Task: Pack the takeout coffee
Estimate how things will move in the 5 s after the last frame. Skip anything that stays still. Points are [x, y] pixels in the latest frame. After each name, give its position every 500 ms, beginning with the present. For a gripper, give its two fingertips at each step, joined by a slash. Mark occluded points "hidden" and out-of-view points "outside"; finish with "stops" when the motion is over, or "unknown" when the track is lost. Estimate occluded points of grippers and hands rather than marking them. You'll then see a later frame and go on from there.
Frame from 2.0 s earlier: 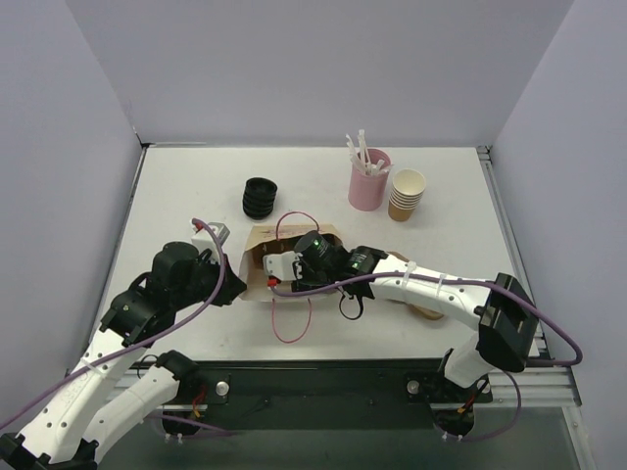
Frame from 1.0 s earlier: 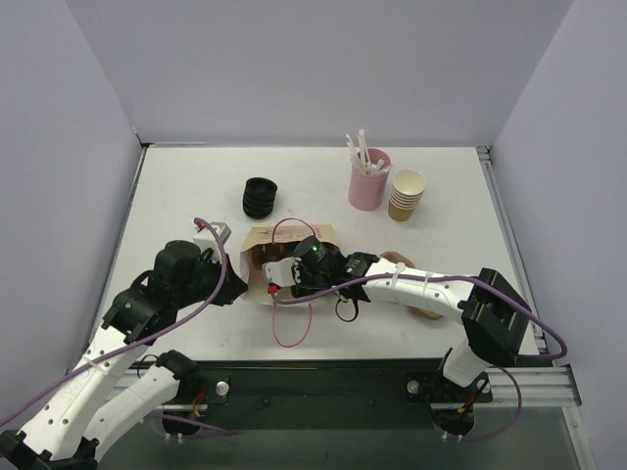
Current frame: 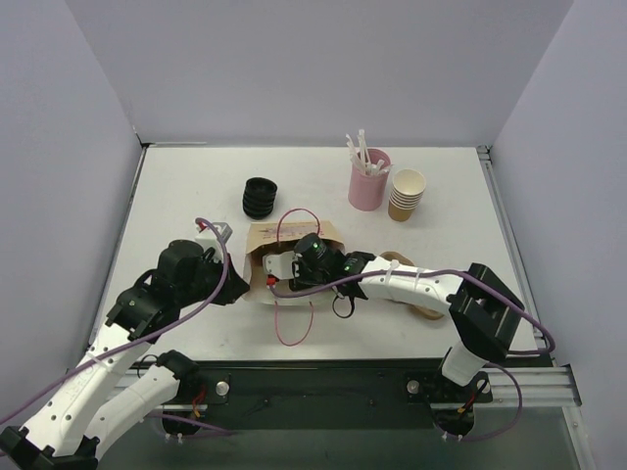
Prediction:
paper bag with pink handles: [293, 262] [294, 262] [295, 262] [296, 262] [297, 259] [297, 253] [294, 250] [291, 245] [285, 236] stops
coffee cup with black lid: hidden hidden hidden hidden hidden hidden hidden [312, 254] hidden hidden [299, 242]
robot's left gripper: [248, 286]/[248, 286] [250, 285]/[250, 285] [251, 284]/[251, 284] [253, 283]/[253, 283] [253, 276]/[253, 276] [253, 274]/[253, 274] [252, 271]/[252, 271] [249, 258]/[249, 258] [243, 240]/[246, 239] [220, 225]/[246, 219] [195, 233]/[227, 228]
robot's right gripper: [313, 264]/[312, 237] [314, 262]/[314, 233] [316, 269]/[316, 231] [315, 274]/[314, 235] [312, 275]/[311, 238] [303, 267]/[303, 231] [290, 253]/[297, 215] [284, 219]/[306, 182] [311, 177]/[348, 154] [369, 149]/[395, 146] [376, 152]/[391, 151]

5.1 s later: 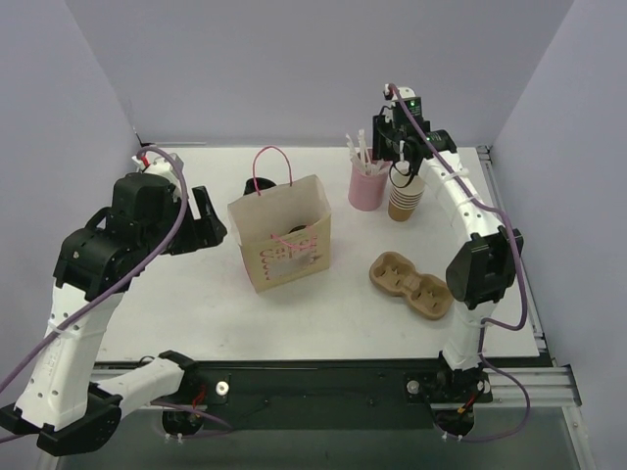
white wrapped straw: [375, 180] [375, 180] [375, 180] [376, 178] [383, 167] [370, 150] [334, 156] hidden hidden hidden hidden
robot's left gripper: [192, 235]/[224, 229] [190, 241]/[222, 234] [189, 242]/[221, 234] [189, 243]/[221, 235] [189, 243]/[221, 234] [188, 236]/[220, 228] [179, 235]/[212, 228] [169, 237]/[203, 229] [165, 242]/[199, 233] [185, 229]/[216, 225] [201, 220]/[232, 227]
robot's right gripper: [374, 153]/[388, 152] [373, 163]/[385, 162] [375, 167]/[385, 166] [379, 160]/[382, 160] [388, 146]/[391, 146] [384, 102]/[389, 101] [334, 142]/[339, 140] [289, 186]/[292, 183] [247, 226]/[260, 213] [307, 213]/[352, 189] [361, 224]/[408, 214]

